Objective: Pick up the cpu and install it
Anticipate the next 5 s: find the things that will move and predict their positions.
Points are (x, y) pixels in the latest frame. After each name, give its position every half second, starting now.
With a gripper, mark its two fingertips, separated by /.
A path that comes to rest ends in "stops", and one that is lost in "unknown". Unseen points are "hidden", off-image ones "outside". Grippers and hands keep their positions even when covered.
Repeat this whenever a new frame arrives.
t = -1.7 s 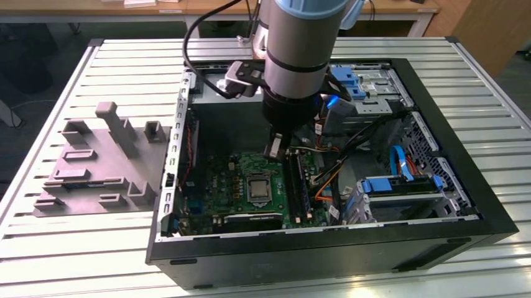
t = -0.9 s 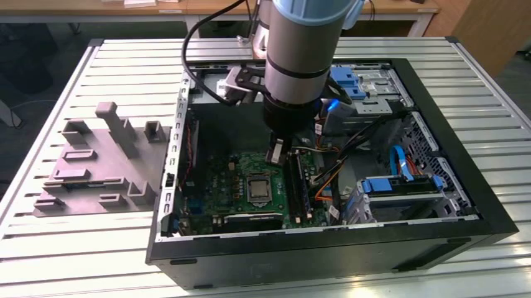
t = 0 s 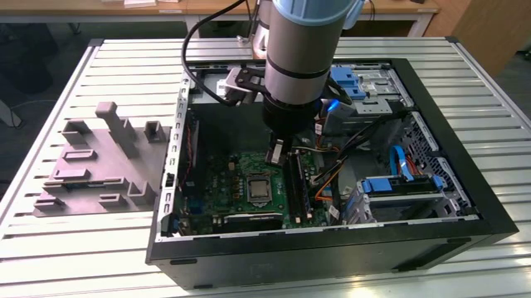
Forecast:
gripper: (280, 166)/(280, 166) (280, 166)/(280, 166) (280, 166)/(280, 167) (280, 168)/(280, 168) (280, 171)/(280, 171) (280, 172)/(280, 172) (280, 173)/(279, 173) (279, 174)/(279, 174) (279, 176)/(279, 176) stops

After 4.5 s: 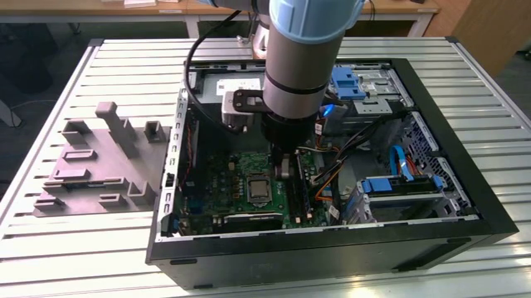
gripper: (279, 177)/(279, 177) (279, 179)/(279, 180) (279, 183)/(279, 183) (279, 185)/(279, 185) (279, 188)/(279, 189) (279, 191)/(279, 191) (279, 193)/(279, 193) stops

